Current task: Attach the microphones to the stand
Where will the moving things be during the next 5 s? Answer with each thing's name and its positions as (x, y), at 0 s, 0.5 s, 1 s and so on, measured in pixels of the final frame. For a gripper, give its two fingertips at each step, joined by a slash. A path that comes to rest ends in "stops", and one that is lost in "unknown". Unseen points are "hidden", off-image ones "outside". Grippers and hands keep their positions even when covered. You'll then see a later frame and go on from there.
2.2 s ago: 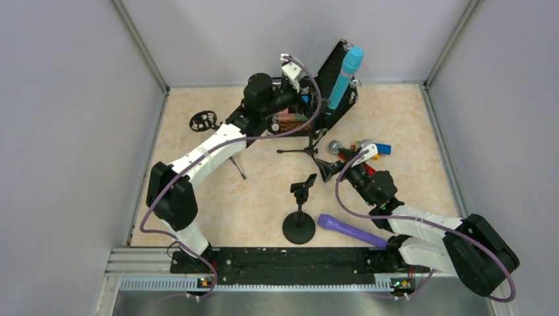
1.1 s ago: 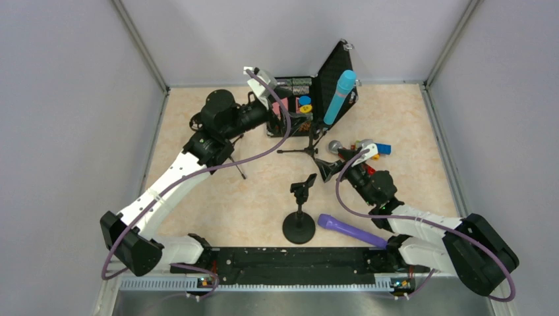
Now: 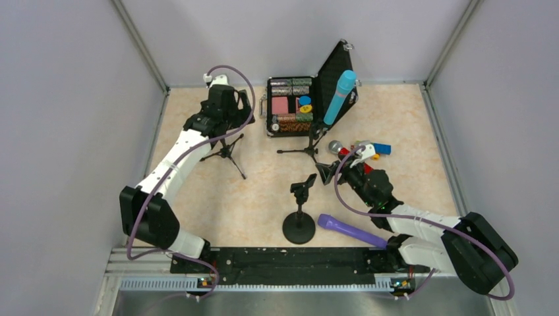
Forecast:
black tripod stand with ring mount: (219, 144) (219, 144) (219, 144) (219, 144) (221, 142) (229, 136) (245, 142) (263, 148) (275, 153) (276, 157) (278, 159)
robot's left gripper: (225, 122)/(250, 115) (211, 120)/(236, 108) (203, 140)/(226, 125) (207, 141)/(227, 126) (210, 132)/(229, 119) (221, 127)/(231, 123) (230, 125)/(240, 124) (253, 130)/(261, 134) (266, 138)/(273, 144) (268, 139)/(275, 146) (272, 140)/(278, 148)
robot's right gripper: (317, 162)/(338, 155) (317, 164)/(338, 157) (315, 165)/(336, 158) (315, 165)/(336, 158) (315, 166)/(335, 158) (315, 166)/(335, 158) (317, 164)/(337, 157) (318, 165)/(339, 158) (321, 164)/(343, 157) (327, 160)/(350, 151) (329, 163)/(352, 154)

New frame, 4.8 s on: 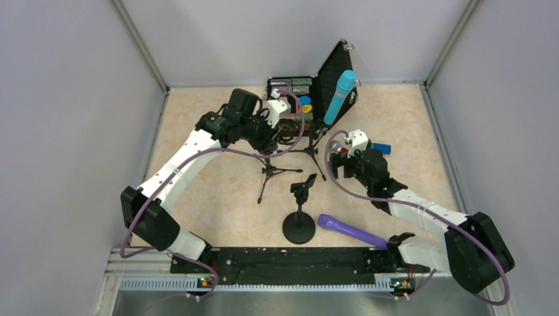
red microphone with silver head: (355, 161) (355, 161) (355, 161) (355, 161) (355, 163) (349, 167) (349, 172) (348, 176) (352, 178) (357, 166) (358, 140)
robot's left gripper: (270, 141)/(277, 148) (270, 134)/(283, 150) (264, 121)/(281, 141) (263, 124)/(281, 144) (265, 126)/(281, 146) (266, 127)/(282, 147) (266, 128)/(282, 148) (267, 129)/(283, 149) (266, 130)/(283, 149) (262, 125)/(280, 144) (271, 123)/(289, 138)
robot's right gripper: (328, 162)/(351, 152) (329, 164)/(352, 154) (330, 165)/(353, 155) (336, 166)/(359, 157) (341, 165)/(365, 160) (343, 169)/(353, 168) (344, 173)/(352, 173) (341, 175)/(361, 174) (346, 171)/(354, 170) (349, 163)/(358, 163) (350, 136)/(359, 135)

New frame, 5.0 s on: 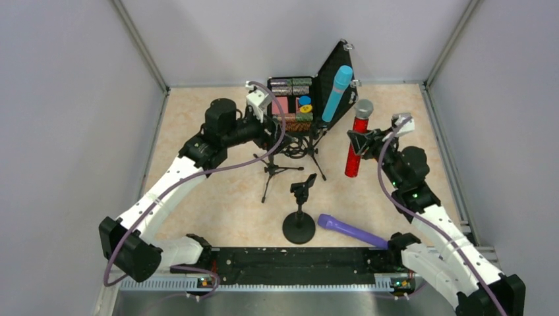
red microphone with silver head: (358, 138) (342, 118) (328, 111) (327, 109) (311, 107) (304, 114) (304, 115) (307, 115) (310, 115) (316, 114) (319, 115)
robot's left gripper: (278, 124)/(294, 139) (308, 130)/(313, 143) (320, 135)/(323, 145) (323, 137)/(324, 142) (307, 134)/(310, 140) (298, 140)/(300, 146) (297, 141)/(300, 148) (296, 145)/(298, 151) (288, 135)/(296, 146) (266, 122)/(276, 127) (235, 125)/(256, 122)
robot's right gripper: (351, 130)/(359, 129) (337, 110)/(341, 107) (320, 105)/(322, 101) (318, 106)/(323, 99) (318, 116)/(325, 104) (309, 121)/(307, 110) (298, 117)/(294, 109) (293, 117)/(292, 113) (297, 115)/(298, 111) (307, 112)/(312, 108) (311, 112)/(316, 109)

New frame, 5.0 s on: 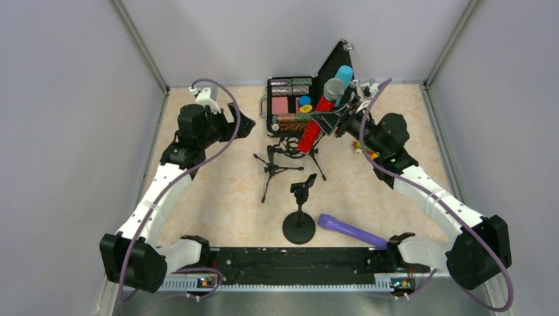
red microphone with silver head: (320, 115) (321, 116) (316, 111) (309, 110) (304, 113) (304, 113) (303, 115) (302, 114) (299, 122) (299, 126) (299, 130)
robot's left gripper: (232, 126)/(253, 122) (207, 121)/(232, 115) (204, 107)/(230, 103) (208, 111)/(233, 108) (206, 115)/(232, 112) (206, 115)/(232, 112) (206, 115)/(232, 112) (207, 116)/(233, 113) (208, 116)/(233, 113) (208, 116)/(234, 113) (213, 116)/(239, 115)
robot's right gripper: (311, 113)/(317, 109) (312, 114)/(317, 110) (307, 110)/(312, 104) (299, 110)/(305, 104) (294, 113)/(300, 107) (294, 113)/(300, 107) (294, 116)/(300, 110) (293, 115)/(299, 109) (289, 126)/(295, 120) (290, 131)/(296, 125) (290, 134)/(296, 128)

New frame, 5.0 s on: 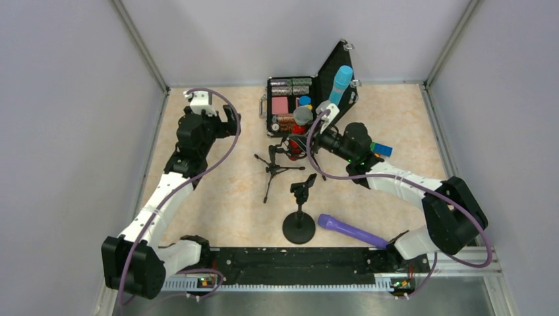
red microphone with silver head: (299, 130) (299, 132) (299, 134) (299, 134) (299, 134) (299, 134) (299, 133) (300, 133) (297, 131) (287, 125) (278, 113)
black tripod stand with ring mount: (280, 162) (280, 162) (280, 162) (280, 162) (280, 162) (280, 162) (280, 162) (280, 162) (277, 161) (269, 159) (263, 152)
robot's left gripper: (214, 115)/(239, 115) (225, 115)/(249, 118) (235, 114)/(257, 123) (249, 120)/(266, 137) (262, 131)/(274, 147) (270, 142)/(281, 158) (271, 144)/(282, 159) (275, 147)/(282, 157) (276, 146)/(281, 154) (266, 144)/(273, 151) (255, 133)/(264, 139)
robot's right gripper: (290, 134)/(296, 128) (287, 140)/(301, 124) (289, 137)/(305, 120) (292, 138)/(308, 121) (294, 140)/(312, 123) (295, 141)/(313, 124) (296, 141)/(313, 124) (296, 141)/(315, 123) (298, 141)/(317, 123) stops

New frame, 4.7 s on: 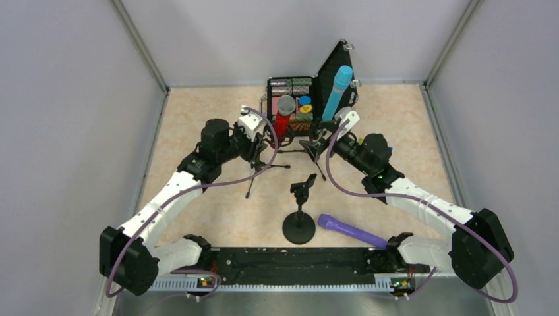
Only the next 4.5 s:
red microphone with silver head: (282, 120) (275, 107) (266, 91) (242, 79) (218, 67) (208, 64) (209, 68) (214, 89) (218, 106) (220, 108)
black tripod stand with ring mount: (266, 155) (261, 148) (253, 136) (239, 130) (224, 124) (218, 120) (219, 121) (220, 125) stops
robot's left gripper: (259, 138)/(266, 144) (253, 128)/(262, 133) (244, 111)/(254, 116) (225, 94)/(236, 98) (205, 91)/(216, 92) (197, 92)/(208, 91) (194, 89)/(211, 87) (186, 83)/(214, 80) (195, 86)/(221, 85) (221, 105)/(242, 108)
robot's right gripper: (300, 140)/(319, 123) (300, 140)/(319, 123) (300, 141)/(319, 123) (301, 143)/(320, 125) (301, 143)/(320, 125) (302, 144)/(321, 126) (303, 146)/(322, 128) (304, 146)/(323, 129) (304, 146)/(323, 129) (307, 150)/(326, 132)

